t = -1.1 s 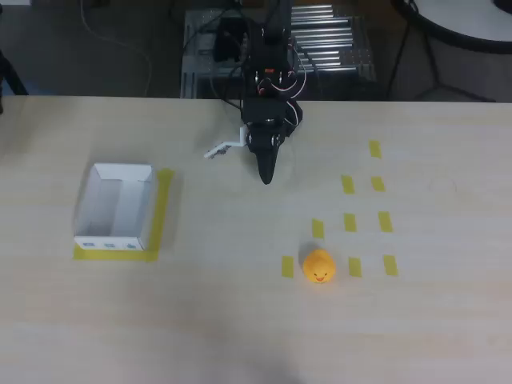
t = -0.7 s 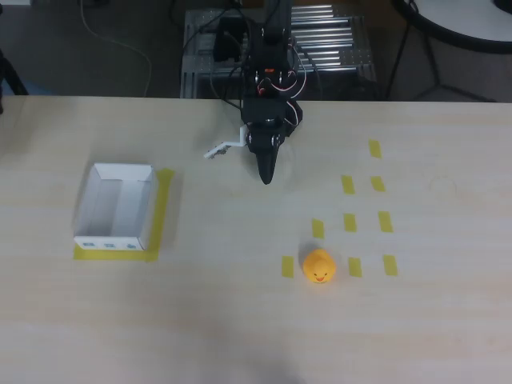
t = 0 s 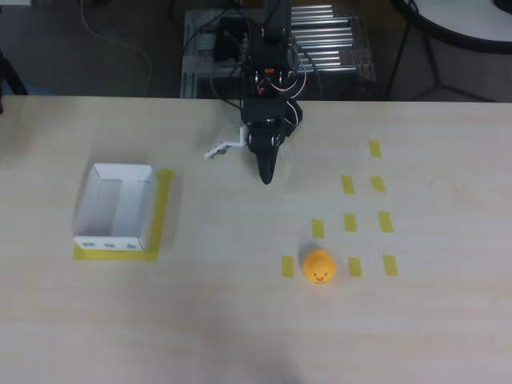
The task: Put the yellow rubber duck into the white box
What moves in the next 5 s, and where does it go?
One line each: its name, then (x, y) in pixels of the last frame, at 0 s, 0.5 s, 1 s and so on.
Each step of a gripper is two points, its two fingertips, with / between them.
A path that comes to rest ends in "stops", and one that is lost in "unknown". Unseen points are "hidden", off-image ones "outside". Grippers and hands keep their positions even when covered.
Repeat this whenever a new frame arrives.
yellow rubber duck: (319, 266) (319, 266) (319, 266) (319, 266) (319, 266) (319, 266) (319, 266) (310, 258) (202, 177) (118, 158) (107, 185)
gripper: (268, 183)/(268, 183) (268, 183)/(268, 183) (268, 183)/(268, 183) (263, 166)/(263, 167) (292, 212)/(318, 238) (296, 244)/(327, 278) (301, 249)/(335, 282) (308, 261)/(317, 272) (197, 159)/(194, 159) (103, 163)/(95, 164) (113, 197)/(105, 201)

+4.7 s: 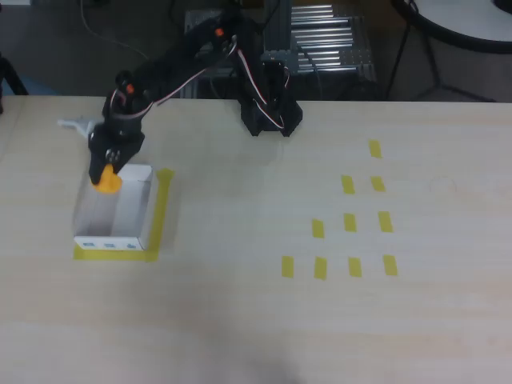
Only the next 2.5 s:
yellow rubber duck: (106, 178) (107, 189) (108, 200) (108, 209) stops
gripper: (107, 181)/(99, 183) (117, 199)/(105, 209) (109, 176)/(93, 185) (231, 110)/(231, 110) (266, 187)/(266, 187) (266, 188)/(266, 188)

